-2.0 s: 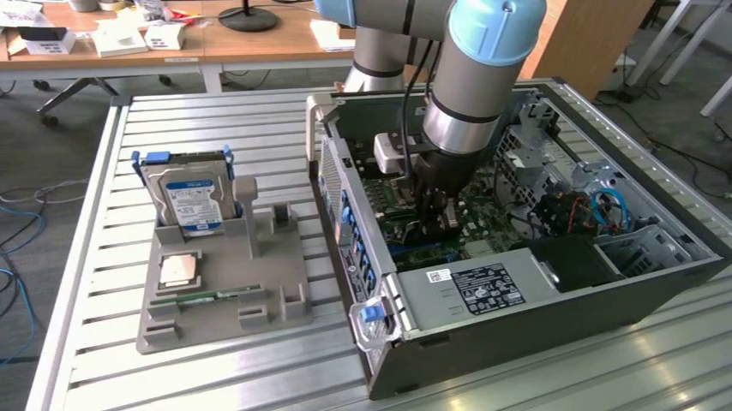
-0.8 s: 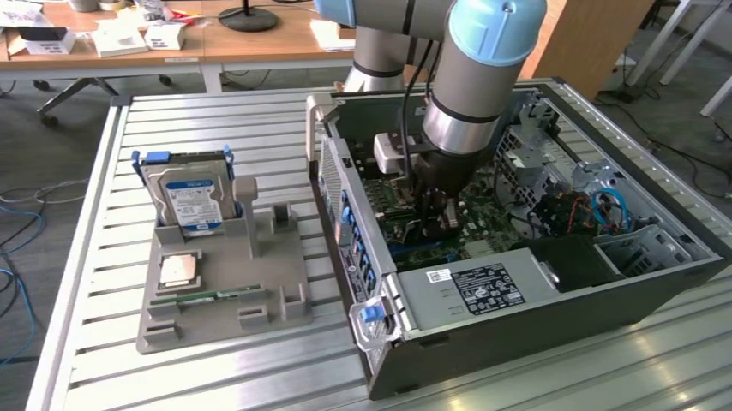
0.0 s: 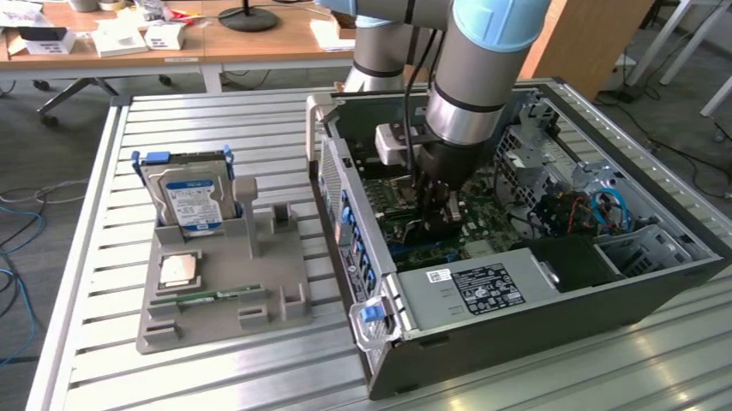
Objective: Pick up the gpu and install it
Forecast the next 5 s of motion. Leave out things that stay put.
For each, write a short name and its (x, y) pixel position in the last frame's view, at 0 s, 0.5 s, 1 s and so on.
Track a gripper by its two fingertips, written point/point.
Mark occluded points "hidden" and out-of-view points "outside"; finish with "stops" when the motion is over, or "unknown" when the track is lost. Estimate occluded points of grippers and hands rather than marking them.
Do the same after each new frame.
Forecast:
gripper: (419, 218)/(424, 231) (421, 211)/(426, 224) (424, 203)/(429, 216) (426, 196)/(432, 209) (428, 189)/(434, 203) (430, 183)/(436, 197) (431, 180)/(437, 193) (431, 180)/(437, 193) (431, 180)/(437, 193) (432, 181)/(437, 192) (434, 186)/(434, 186)

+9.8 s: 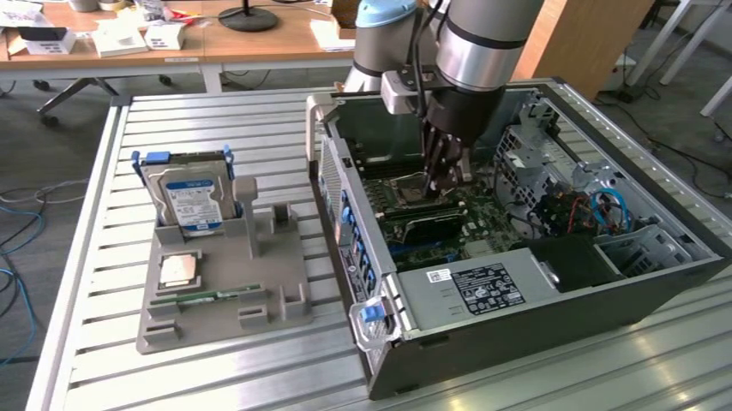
gripper: (429, 193)/(429, 193) (428, 196)/(428, 196) (427, 196)/(427, 197) (426, 198)/(426, 198) (424, 202)/(424, 202) (424, 203)/(424, 204) (424, 204)/(424, 204) stops

